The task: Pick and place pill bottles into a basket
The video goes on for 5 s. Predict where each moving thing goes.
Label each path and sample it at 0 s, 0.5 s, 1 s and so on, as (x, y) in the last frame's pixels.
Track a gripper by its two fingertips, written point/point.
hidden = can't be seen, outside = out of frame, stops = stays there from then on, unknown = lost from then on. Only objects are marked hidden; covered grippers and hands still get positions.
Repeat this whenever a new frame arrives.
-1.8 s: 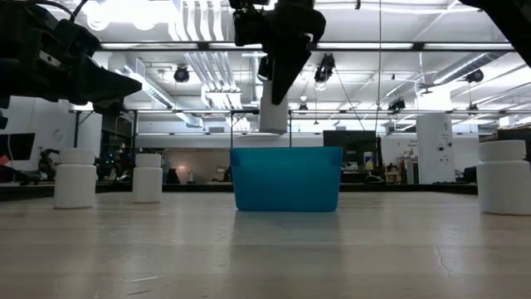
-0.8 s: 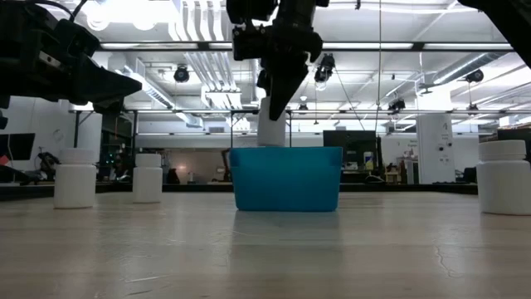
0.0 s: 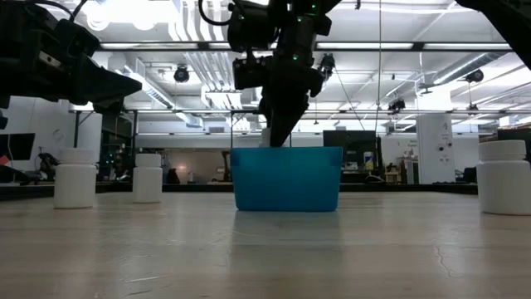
white pill bottle: (275, 154) (273, 157) (275, 162) (275, 167) (273, 169) hidden hidden hidden hidden hidden hidden
robot's right gripper: (273, 150)/(270, 152) (271, 153)/(268, 155) (269, 154)/(266, 156) (277, 169)/(273, 170) (269, 167)/(266, 168) (270, 168)/(267, 168) (271, 167)/(267, 169) (269, 162)/(266, 163) (276, 129)/(273, 134) (302, 105)/(295, 115) (339, 62)/(322, 78)

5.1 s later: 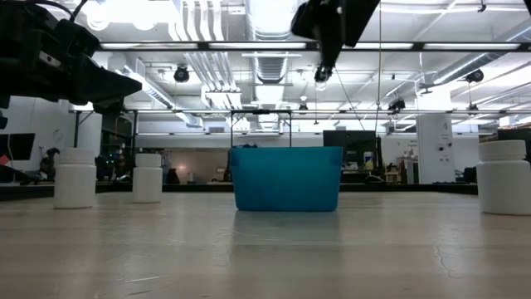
white pill bottle: (504, 178) (504, 178) (504, 178) (504, 178) (504, 178) (504, 178) (504, 178) (504, 178) (504, 179) (505, 178) (494, 163)
robot's left gripper: (137, 91)/(137, 91) (137, 93)/(137, 92) (138, 104)/(138, 104) stops
robot's right gripper: (348, 49)/(330, 67) (404, 33)/(384, 53) (473, 81)/(447, 94) (491, 113)/(460, 124) (510, 130)/(474, 139) (514, 139)/(477, 146) (513, 144)/(477, 151) (517, 152)/(480, 158) (528, 168)/(489, 171) (523, 167)/(494, 170) (509, 148)/(483, 154)

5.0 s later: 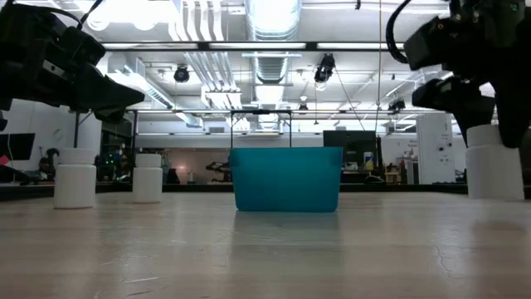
white pill bottle: (494, 163) (438, 116) (383, 98) (339, 108) (316, 125) (314, 162) (309, 167) (309, 167) hidden hidden hidden
robot's right gripper: (509, 148)/(483, 154) (456, 95)/(437, 105) (395, 85)/(382, 94) (345, 92)/(335, 99) (319, 111)/(312, 115) (316, 148)/(309, 150) (311, 159)/(304, 160) (310, 157)/(304, 157) (315, 159)/(307, 160) (316, 155)/(307, 156) (291, 112)/(286, 116)

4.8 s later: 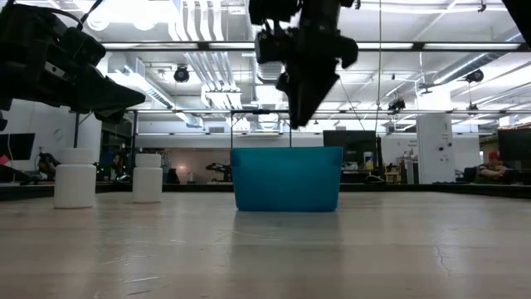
robot's left gripper: (140, 103)/(140, 103) (140, 103)/(140, 103) (141, 103)/(140, 103) (142, 97)/(142, 96) (145, 90)/(144, 89) (145, 88)/(144, 88) (148, 63)/(148, 63) (161, 26)/(160, 25) (171, 16)/(171, 15) (167, 23)/(160, 16) (162, 30)/(138, 9)
robot's right gripper: (303, 127)/(296, 131) (274, 59)/(272, 63) (309, 29)/(308, 31) (354, 2)/(352, 5) (395, 2)/(392, 4) (412, 20)/(409, 22) (413, 19)/(410, 21) (412, 20)/(410, 22) (411, 30)/(408, 32) stops

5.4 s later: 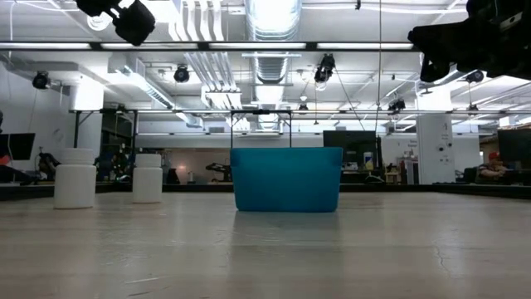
robot's left gripper: (151, 24)/outside (147, 38)/(118, 22) (117, 88)/(81, 75) (110, 109)/(81, 99) (81, 139)/(54, 135) (87, 143)/(59, 136) (95, 144)/(70, 140) (95, 155)/(70, 152) (98, 162)/(72, 160) (92, 179)/(63, 183) (99, 180)/(72, 182)

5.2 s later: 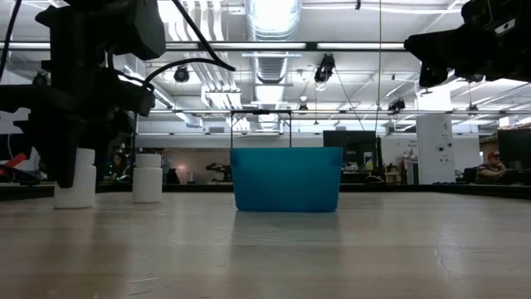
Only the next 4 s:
white pill bottle: (76, 179) (96, 151) (116, 123) (137, 96) (184, 87) (229, 85) (255, 102) (278, 112) (292, 115)
robot's left gripper: (99, 180)/(72, 182) (94, 180)/(77, 181) (99, 170)/(81, 169) (156, 102)/(140, 94) (201, 92)/(188, 85) (241, 92)/(229, 86) (266, 107)/(256, 103) (285, 116)/(277, 113) (295, 116)/(288, 112)

